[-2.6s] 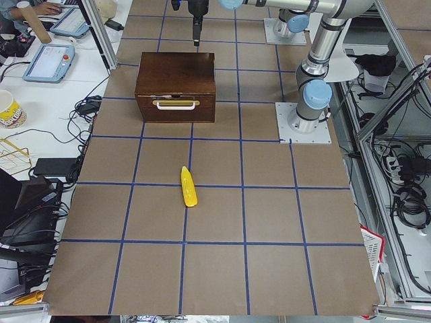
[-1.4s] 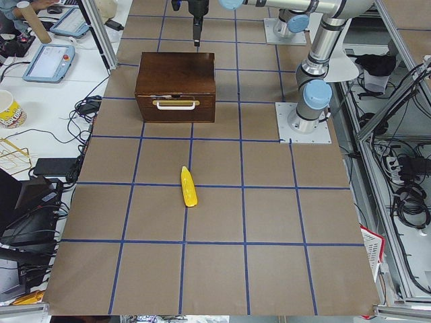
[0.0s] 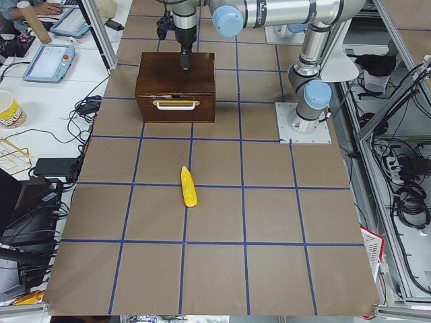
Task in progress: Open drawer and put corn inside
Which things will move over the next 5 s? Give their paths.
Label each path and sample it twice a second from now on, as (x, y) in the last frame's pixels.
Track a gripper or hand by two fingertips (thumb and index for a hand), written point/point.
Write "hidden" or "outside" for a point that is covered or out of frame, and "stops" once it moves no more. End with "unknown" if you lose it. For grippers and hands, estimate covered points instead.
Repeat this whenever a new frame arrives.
robot's left gripper: (185, 84)/(188, 68) (184, 107)/(186, 88) (184, 119)/(184, 100) (180, 121)/(180, 101) (176, 122)/(176, 103) (176, 123)/(175, 104) stops

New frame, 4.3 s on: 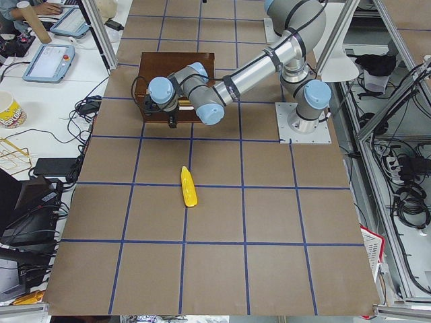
wooden drawer with white handle: (176, 100) (176, 100) (176, 100) (176, 100) (176, 101) (176, 103) (176, 104) (176, 107) (176, 110) stops
robot's left gripper: (175, 123)/(174, 104) (174, 125)/(174, 107) (175, 126)/(175, 108) (175, 127)/(175, 108) (176, 131)/(176, 112) (176, 134)/(176, 116) (176, 135)/(176, 117) (176, 138)/(176, 119) (177, 143)/(177, 125) (178, 146)/(178, 128) (178, 147)/(178, 128)

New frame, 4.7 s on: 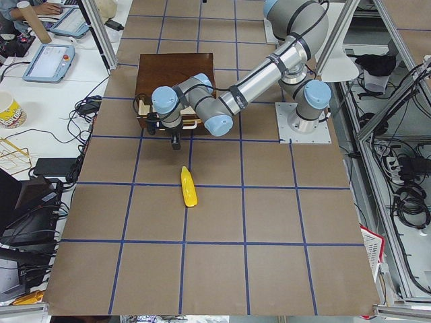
robot's left gripper: (178, 147)/(178, 128) (178, 148)/(178, 130) (178, 149)/(178, 130) (178, 149)/(178, 130) (178, 149)/(178, 131) (179, 151)/(179, 132) (179, 150)/(179, 132) (177, 151)/(178, 132) (179, 159)/(186, 141) (183, 169)/(198, 154) (184, 178)/(202, 167)

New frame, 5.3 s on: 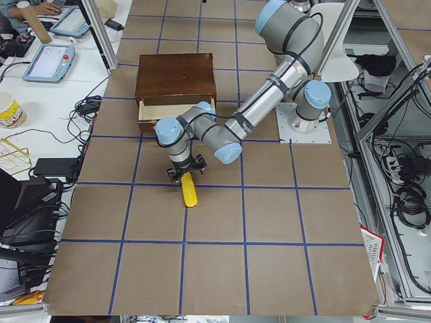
yellow corn cob: (189, 187) (189, 187) (189, 187) (188, 187) (187, 186) (184, 185) (179, 179) (174, 148) (171, 115) (171, 100) (173, 100)
person's hand: (55, 5)/(62, 10) (55, 6)/(62, 10) (55, 6)/(61, 11) (55, 6)/(61, 11) (55, 6)/(61, 11) (55, 6)/(61, 11) (55, 6)/(62, 10) (63, 6)/(70, 6) (69, 5)/(76, 2) (68, 5)/(75, 3) (63, 6)/(70, 6)
robot's left gripper: (182, 183)/(201, 173) (179, 185)/(198, 179) (179, 189)/(198, 184) (180, 193)/(200, 188) (183, 193)/(193, 191) (181, 191)/(190, 189) (173, 183)/(181, 180) (169, 156)/(175, 153) (170, 119)/(175, 116) (176, 107)/(178, 102) (180, 104)/(180, 99)

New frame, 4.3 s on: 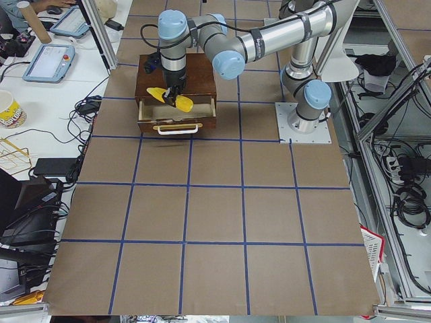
yellow corn cob: (171, 100) (172, 100) (174, 101) (175, 102) (177, 108) (179, 111) (181, 114) stops
person's hand: (69, 5)/(76, 2) (64, 6)/(71, 5) (59, 6)/(66, 8) (55, 6)/(61, 11) (55, 6)/(61, 11) (55, 6)/(61, 11) (55, 6)/(61, 11) (55, 6)/(61, 11) (56, 6)/(63, 10) (65, 4)/(71, 1) (65, 4)/(72, 1)
robot's left gripper: (173, 107)/(177, 103) (179, 107)/(180, 102) (181, 104)/(181, 99) (181, 108)/(181, 103) (183, 113)/(183, 108) (183, 115)/(183, 109) (181, 115)/(181, 102) (180, 109)/(180, 95) (184, 85)/(186, 71) (192, 64)/(195, 50) (199, 50)/(203, 37)

